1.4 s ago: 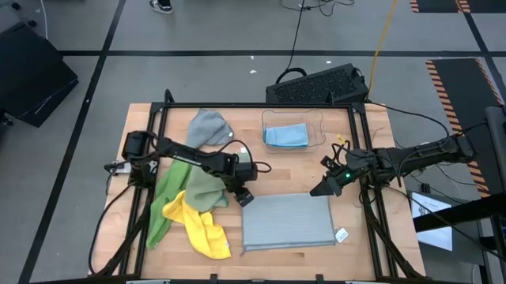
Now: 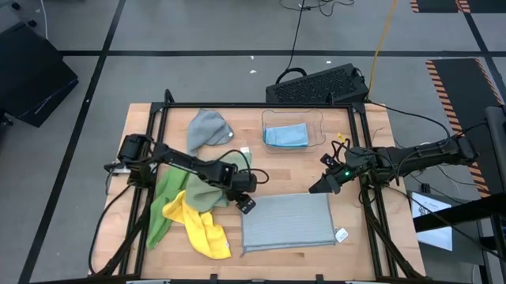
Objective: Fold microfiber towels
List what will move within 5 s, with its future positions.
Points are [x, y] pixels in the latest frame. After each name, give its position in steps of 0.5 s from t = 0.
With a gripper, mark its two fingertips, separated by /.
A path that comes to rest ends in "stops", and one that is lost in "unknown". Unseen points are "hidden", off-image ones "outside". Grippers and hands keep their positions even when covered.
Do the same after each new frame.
robot's left gripper: [239, 198]/[246, 205] [243, 204]/[246, 209] [245, 207]/[247, 210] [244, 204]/[251, 208] [236, 192]/[244, 196] [239, 197]/[245, 204] [238, 198]/[242, 206] [239, 192]/[242, 198] [239, 199]/[243, 206] [245, 206]/[245, 207] [249, 208]/[249, 209]
robot's right gripper: [309, 192]/[309, 190] [309, 192]/[309, 190] [308, 192]/[309, 191] [308, 193]/[308, 191] [308, 193]/[308, 191] [308, 193]/[308, 191] [308, 193]/[308, 191] [308, 193]/[308, 191] [308, 193]/[308, 192] [302, 188]/[303, 187] [277, 192]/[277, 187]

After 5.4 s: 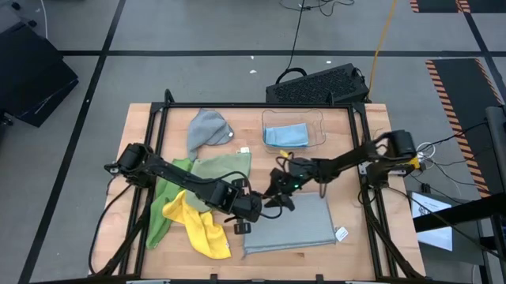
robot's left gripper: [251, 208]/[251, 209] [252, 205]/[252, 205] [239, 208]/[244, 219] [247, 225]/[254, 236] [248, 219]/[255, 227] [260, 207]/[265, 217] [263, 211]/[264, 217] [263, 218]/[264, 219] [260, 222]/[261, 223] [258, 220]/[258, 221] [256, 221]/[256, 221]
robot's right gripper: [263, 206]/[261, 198] [259, 209]/[258, 206] [260, 208]/[260, 208] [269, 204]/[269, 204] [274, 200]/[274, 200] [276, 206]/[276, 206] [277, 199]/[277, 199] [276, 195]/[276, 195] [276, 192]/[276, 192] stops

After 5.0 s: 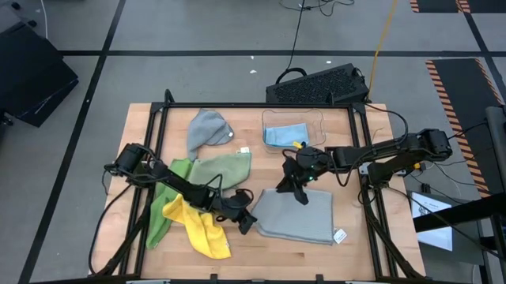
gray-blue microfiber towel: [293, 216] [289, 212] [288, 213] [288, 213] [288, 213] [288, 211] [280, 210] [273, 223] [274, 209] [275, 197] [276, 194]
robot's left gripper: [256, 221]/[256, 221] [250, 218]/[250, 218] [248, 223]/[248, 224] [247, 224]/[247, 224] [246, 223]/[247, 224] [252, 216]/[252, 216] [261, 210]/[261, 210] [259, 194]/[259, 195] [258, 177]/[258, 178] [255, 152]/[256, 157] [253, 162]/[256, 169]
robot's right gripper: [276, 192]/[276, 190] [271, 186]/[272, 178] [249, 187]/[249, 178] [248, 190]/[248, 182] [250, 191]/[250, 190] [267, 178]/[267, 178] [296, 204]/[296, 204] [294, 186]/[294, 186] [291, 174]/[292, 174] [289, 163]/[289, 163] [292, 166]/[295, 163]

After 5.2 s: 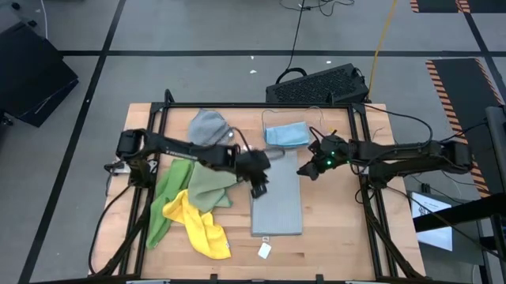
gray-blue microfiber towel: [276, 193] [272, 209] [268, 230] [268, 230] [268, 230] [268, 230] [268, 230] [268, 230] [268, 230] [268, 229] [268, 225]
robot's left gripper: [267, 177]/[268, 182] [268, 217]/[268, 218] [258, 249]/[258, 250] [260, 186]/[261, 193] [230, 176]/[231, 181] [249, 172]/[251, 176] [251, 177]/[253, 184] [251, 183]/[251, 183] [249, 179]/[249, 179] [252, 183]/[253, 188] [253, 181]/[254, 181]
robot's right gripper: [296, 173]/[299, 170] [306, 180]/[308, 178] [306, 185]/[310, 182] [303, 184]/[306, 182] [304, 185]/[307, 182] stops

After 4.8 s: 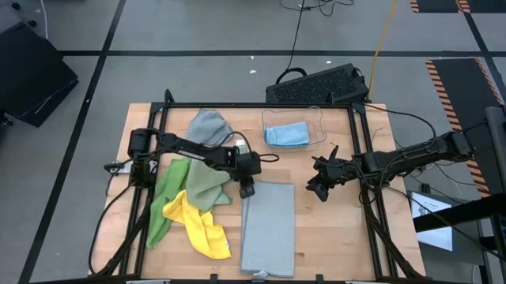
gray-blue microfiber towel: [268, 229] [268, 220] [267, 217] [266, 215] [264, 213] [264, 212] [263, 211] [265, 213] stops
robot's left gripper: [252, 183]/[253, 184] [262, 172]/[262, 173] [257, 167]/[257, 169] [251, 169]/[251, 169] [248, 165]/[248, 165] [243, 164]/[244, 167] [241, 174]/[246, 181] [248, 203]/[251, 207] [250, 204]/[253, 208] [243, 168]/[246, 171] [244, 165]/[247, 166]
robot's right gripper: [305, 188]/[308, 184] [306, 188]/[308, 184] [305, 188]/[308, 184] [306, 188]/[308, 184] [306, 188]/[308, 184] [306, 188]/[308, 184] [303, 184]/[307, 181] [288, 177]/[296, 176] [288, 175]/[296, 175] [283, 173]/[291, 173] [282, 172]/[287, 172]

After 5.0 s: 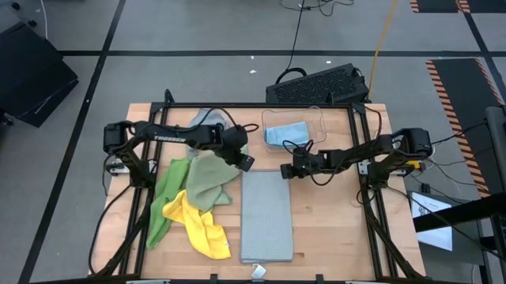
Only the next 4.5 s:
gray-blue microfiber towel: [266, 216] [266, 216] [266, 216] [268, 215] [269, 214] [269, 212] [270, 208] [270, 204] [271, 209] [271, 215]
robot's left gripper: [244, 165]/[247, 166] [241, 168]/[249, 170] [261, 162]/[267, 168] [259, 166]/[262, 176] [253, 165]/[254, 172] [249, 171]/[250, 177] [249, 179]/[250, 181] [258, 167]/[258, 167] [255, 174]/[255, 174] [252, 195]/[252, 196]
robot's right gripper: [282, 172]/[287, 172] [280, 174]/[280, 174] [281, 174]/[281, 174] [281, 170]/[281, 170] [280, 169]/[280, 169] [280, 169]/[280, 169] [280, 169]/[280, 169] [280, 167]/[280, 166] [285, 173]/[285, 173] [292, 197]/[292, 197]

